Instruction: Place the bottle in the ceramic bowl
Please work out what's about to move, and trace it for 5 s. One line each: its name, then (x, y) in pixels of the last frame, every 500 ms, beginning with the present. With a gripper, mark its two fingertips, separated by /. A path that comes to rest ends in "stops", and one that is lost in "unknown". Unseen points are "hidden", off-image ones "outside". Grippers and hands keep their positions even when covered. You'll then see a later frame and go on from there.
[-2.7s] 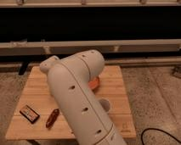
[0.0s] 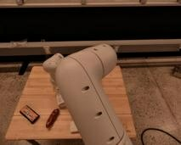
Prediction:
small bottle: (59, 93) (59, 93) (58, 93) (58, 93) (58, 93) (58, 93) (59, 92) (59, 91) (60, 89) (64, 87) (67, 85)
robot's right gripper: (55, 91)/(62, 89) (49, 93)/(66, 87) (49, 94)/(65, 87) (49, 94)/(65, 87) (50, 96)/(66, 89) (54, 95)/(63, 91) (58, 93)/(60, 92) (54, 94)/(64, 90) (56, 92)/(63, 90) (62, 89)/(63, 88) (65, 86)/(66, 85)

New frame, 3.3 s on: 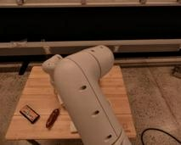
small bottle: (59, 92) (59, 90) (62, 88) (66, 86) (69, 84) (73, 82) (80, 82) (81, 81) (85, 80) (86, 81) hidden
robot's right gripper: (55, 94)/(62, 91) (54, 93)/(64, 89) (61, 90)/(63, 89) (63, 88)/(64, 87) (68, 86)/(70, 85) (70, 83)/(72, 83) (78, 84)/(80, 84) (79, 83)/(81, 82) (82, 82)/(84, 82) (83, 81)/(84, 81) (78, 81)/(83, 79)

